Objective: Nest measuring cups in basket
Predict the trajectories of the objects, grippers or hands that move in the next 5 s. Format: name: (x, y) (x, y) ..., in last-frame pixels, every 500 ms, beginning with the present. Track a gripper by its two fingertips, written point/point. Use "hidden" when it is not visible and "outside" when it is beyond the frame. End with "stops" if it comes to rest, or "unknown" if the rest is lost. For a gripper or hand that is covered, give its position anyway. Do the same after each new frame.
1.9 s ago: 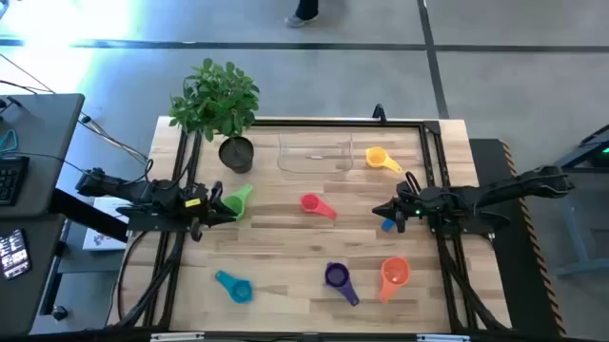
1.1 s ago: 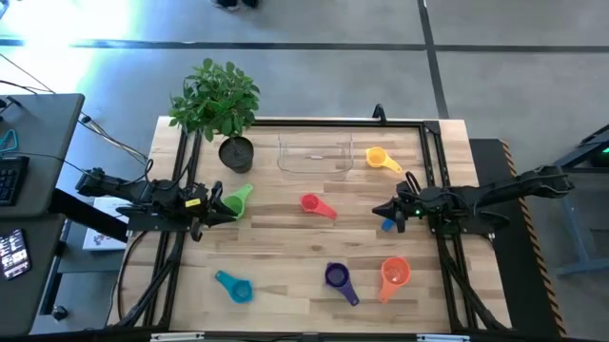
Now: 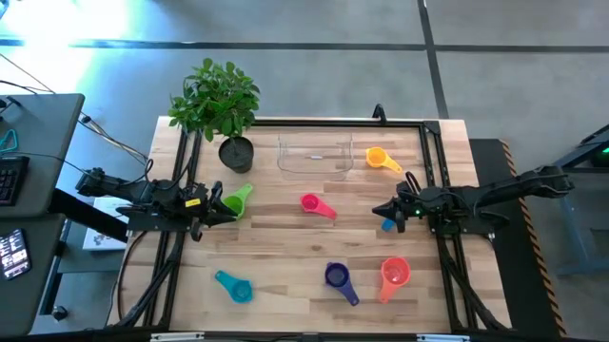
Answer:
robot's left gripper: (238, 217)/(236, 221) (238, 217)/(236, 221) (238, 217)/(236, 220) (239, 212)/(238, 215) (234, 203)/(233, 205) (234, 202)/(232, 203) (237, 205)/(236, 206) stops
robot's right gripper: (372, 210)/(372, 210) (372, 210)/(372, 210) (372, 210)/(372, 210) (372, 210)/(372, 210) (372, 210)/(372, 210) (372, 210)/(372, 210) (371, 199)/(371, 199) (381, 171)/(381, 169) (415, 144)/(415, 136) (394, 138)/(395, 129) (358, 167)/(359, 159)

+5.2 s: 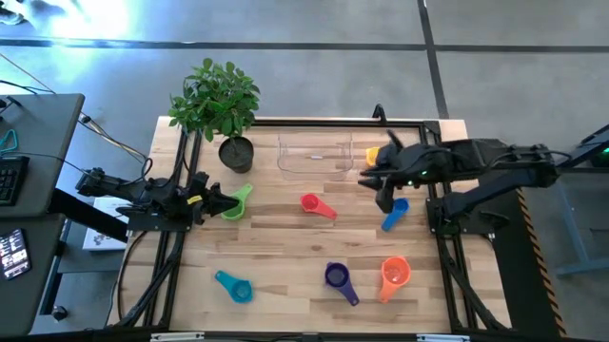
orange measuring cup: (395, 277) (395, 277) (395, 277) (395, 277) (395, 277) (394, 277) (390, 275) (379, 267) (365, 249) (360, 232) (359, 228)
robot's right gripper: (359, 184)/(361, 178) (381, 217)/(383, 210) (388, 242)/(388, 234) (391, 260)/(390, 253) (393, 261)/(392, 254) (392, 261)/(391, 257) (391, 259)/(391, 258) (382, 252)/(382, 252) (372, 232)/(372, 232) (368, 216)/(368, 216) (368, 217)/(368, 216)

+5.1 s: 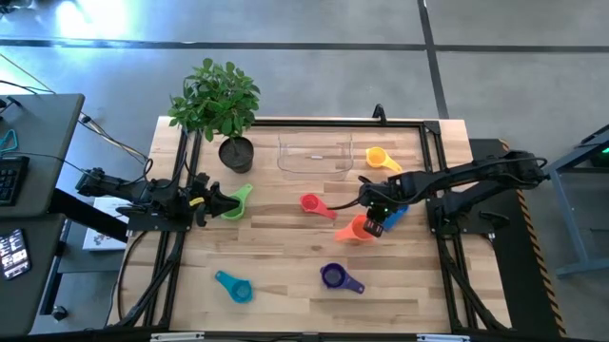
robot's left gripper: (240, 204)/(239, 206) (240, 205)/(239, 206) (233, 198)/(232, 199) (230, 197)/(230, 199) (235, 206)/(236, 209) (233, 214)/(234, 216) (233, 218)/(234, 221) (229, 216)/(230, 220) stops
robot's right gripper: (367, 218)/(368, 216) (363, 218)/(366, 211) (354, 200)/(357, 193) (351, 188)/(355, 180) (355, 187)/(359, 179) stops

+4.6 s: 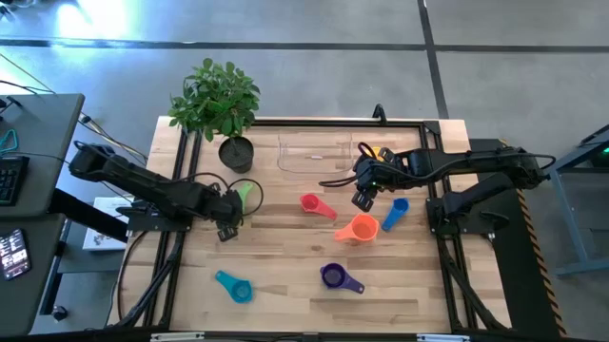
green measuring cup: (237, 201) (236, 201) (234, 201) (252, 204) (270, 207) (276, 217) (279, 229) (282, 239) (285, 236) (289, 233) (289, 232)
robot's left gripper: (230, 212)/(232, 218) (231, 213)/(232, 218) (232, 218)/(232, 218) (251, 224)/(251, 224) (260, 224)/(260, 224) (259, 236)/(259, 236) (261, 242)/(261, 242) (264, 245)/(264, 245) (266, 245)/(266, 245) (273, 236)/(272, 236) (273, 236)/(272, 236)
robot's right gripper: (356, 184)/(360, 176) (356, 184)/(360, 176) (356, 184)/(360, 177) (351, 192)/(355, 185) (342, 201)/(346, 196) (328, 205)/(332, 202) (324, 214)/(328, 210) (307, 222)/(310, 219) (299, 227)/(302, 225) (304, 230)/(308, 228) (302, 225)/(306, 223)

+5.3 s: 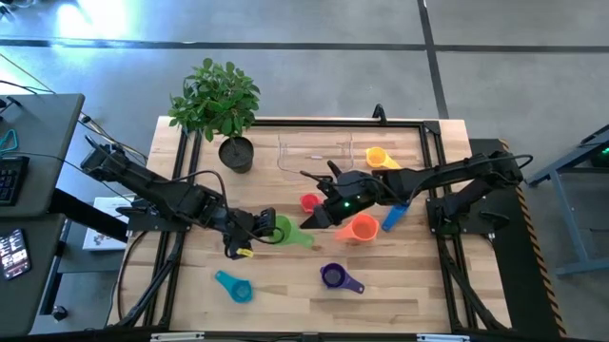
green measuring cup: (289, 232) (293, 222) (295, 221) (297, 219) (299, 215) (314, 210) (338, 195) (352, 189) (372, 181) (384, 173) (387, 170)
robot's left gripper: (273, 233)/(273, 233) (277, 224)/(276, 224) (279, 225)/(279, 225) (282, 219)/(280, 220) (285, 204)/(281, 208) (283, 198)/(280, 203) (276, 192)/(276, 199) (276, 192)/(275, 198) (276, 192)/(275, 198) (287, 204)/(286, 211) (317, 209)/(317, 215)
robot's right gripper: (302, 227)/(306, 226) (304, 229)/(308, 228) (306, 228)/(306, 228) (307, 226)/(307, 226) (310, 226)/(310, 226) (317, 227)/(317, 227) (339, 213)/(339, 213) (350, 209)/(350, 209) (370, 199)/(370, 199) (386, 190)/(386, 190) (389, 188)/(389, 188)

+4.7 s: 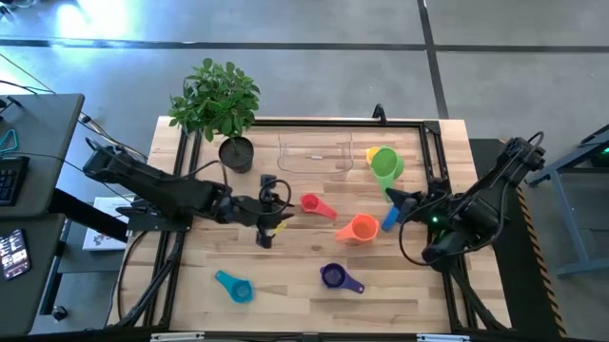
green measuring cup: (386, 170) (387, 170) (387, 170) (387, 172) (386, 173) (386, 173) (386, 173) (386, 173) (386, 173) (383, 178) (378, 185)
robot's left gripper: (297, 206)/(296, 213) (325, 210)/(325, 217) (337, 204)/(338, 210) (342, 203)/(343, 209) (339, 219)/(340, 224) (337, 220)/(338, 225) (337, 223)/(338, 228) (338, 228)/(339, 232) (341, 237)/(342, 242) (351, 241)/(352, 246) (350, 238)/(351, 243)

